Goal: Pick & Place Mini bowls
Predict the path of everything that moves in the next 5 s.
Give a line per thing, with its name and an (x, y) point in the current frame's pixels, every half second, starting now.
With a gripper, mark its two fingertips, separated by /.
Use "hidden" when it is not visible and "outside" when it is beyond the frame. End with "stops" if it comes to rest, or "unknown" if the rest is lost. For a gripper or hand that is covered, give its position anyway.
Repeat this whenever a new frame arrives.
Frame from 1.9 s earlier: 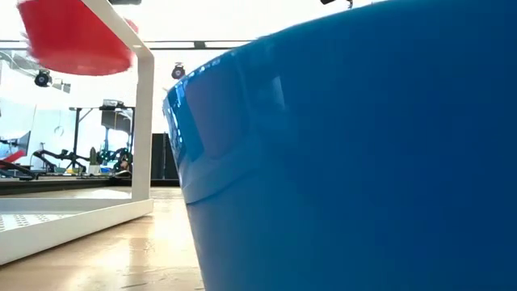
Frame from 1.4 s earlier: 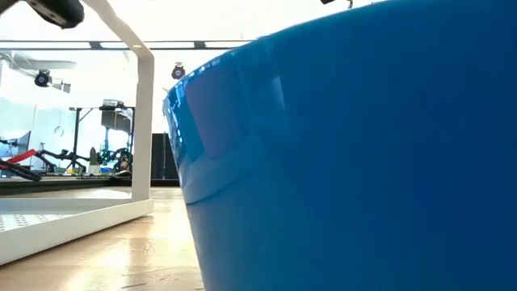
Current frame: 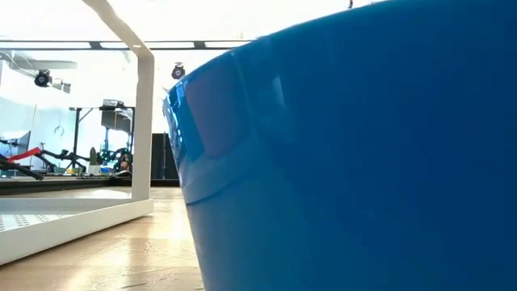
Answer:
robot's left gripper: outside outside outside outside outside outside (91, 7)/(86, 4) outside outside stops
robot's right gripper: outside outside outside outside outside outside outside (338, 8)/(332, 14) (333, 40)/(325, 46) (320, 75)/(310, 82) (323, 127)/(313, 134)

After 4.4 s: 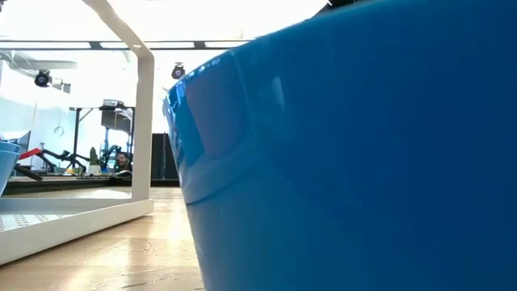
blue bowl: (359, 154) (359, 154) (359, 154) (359, 154) (359, 154) (365, 150) (379, 136) (400, 141) (333, 134) (258, 133) (244, 156)
robot's right gripper: (324, 72)/(314, 78) (316, 113)/(307, 120) (334, 145)/(323, 151) (342, 133)/(332, 142) (327, 145)/(318, 152) (311, 151)/(304, 157) (327, 186)/(319, 190) (320, 201)/(320, 202) (276, 134)/(276, 134) (245, 144)/(245, 144) (249, 164)/(249, 164)

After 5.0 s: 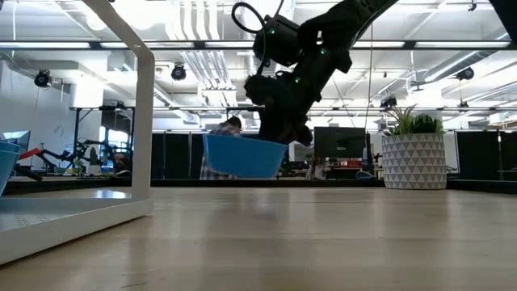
blue bowl: (244, 156) (242, 167) (243, 167) (243, 175) (243, 181) stops
robot's left gripper: outside outside outside outside outside outside (118, 6)/(118, 5) (149, 51)/(152, 49) (184, 46)/(188, 42) (205, 76)/(209, 73) (210, 119)/(214, 117)
robot's right gripper: (249, 164)/(249, 164) (249, 171)/(249, 171) (249, 172)/(249, 172) (249, 172)/(249, 172) (247, 170)/(251, 173) (245, 135)/(250, 140) (262, 82)/(264, 87) (281, 73)/(282, 77) (289, 65)/(289, 70) (298, 53)/(296, 60) (298, 53)/(297, 58)

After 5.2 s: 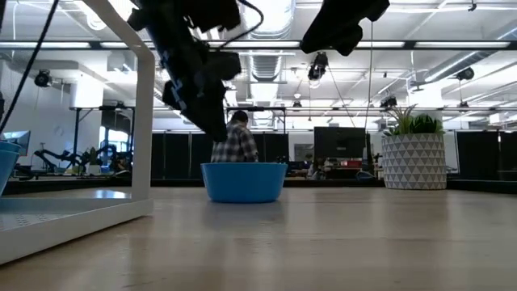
blue bowl: (243, 182) (243, 182) (243, 182) (237, 165) (225, 130) (186, 107) (115, 98) (44, 89) (14, 102) (6, 119) (6, 117)
robot's left gripper: (216, 137)/(220, 136) (217, 151)/(222, 150) (214, 166)/(219, 166) (212, 176)/(216, 176) (218, 148)/(218, 148) (180, 91)/(180, 91) (115, 91)/(115, 91) (52, 95)/(52, 95) (19, 94)/(18, 94) (3, 123)/(3, 123) outside

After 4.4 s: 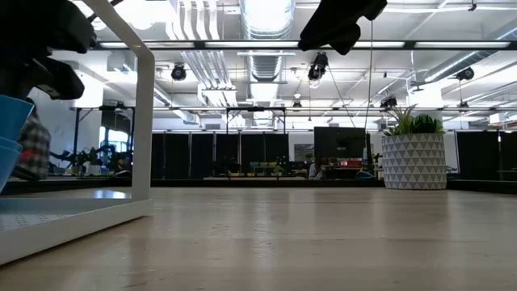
blue bowl: (6, 120) (6, 118) (6, 116) (4, 115) (10, 107) (4, 122) hidden hidden hidden hidden hidden
robot's left gripper: (2, 123)/(2, 123) (3, 123)/(3, 123) outside outside (9, 115)/(9, 115) outside outside outside outside (8, 87)/(8, 87) (138, 56)/(138, 56)
robot's right gripper: (296, 50)/(294, 55) (295, 49)/(294, 55) (295, 49)/(293, 55) (295, 49)/(293, 55) (295, 49)/(294, 54) (295, 49)/(294, 55) (295, 49)/(293, 55) (295, 49)/(294, 54) (295, 49)/(294, 55) (326, 55)/(324, 62) (454, 82)/(454, 89)

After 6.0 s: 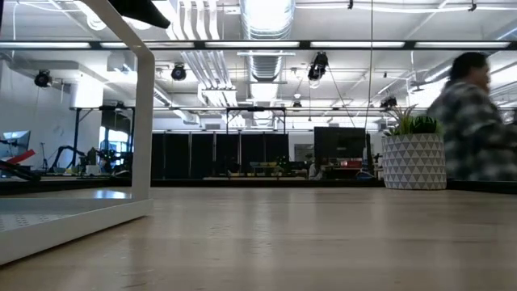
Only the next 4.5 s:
orange bowl: hidden hidden hidden hidden hidden hidden hidden hidden (473, 164) (357, 126)
robot's right gripper: outside outside outside outside outside outside outside outside (515, 184)/(515, 184) (333, 131)/(333, 131)

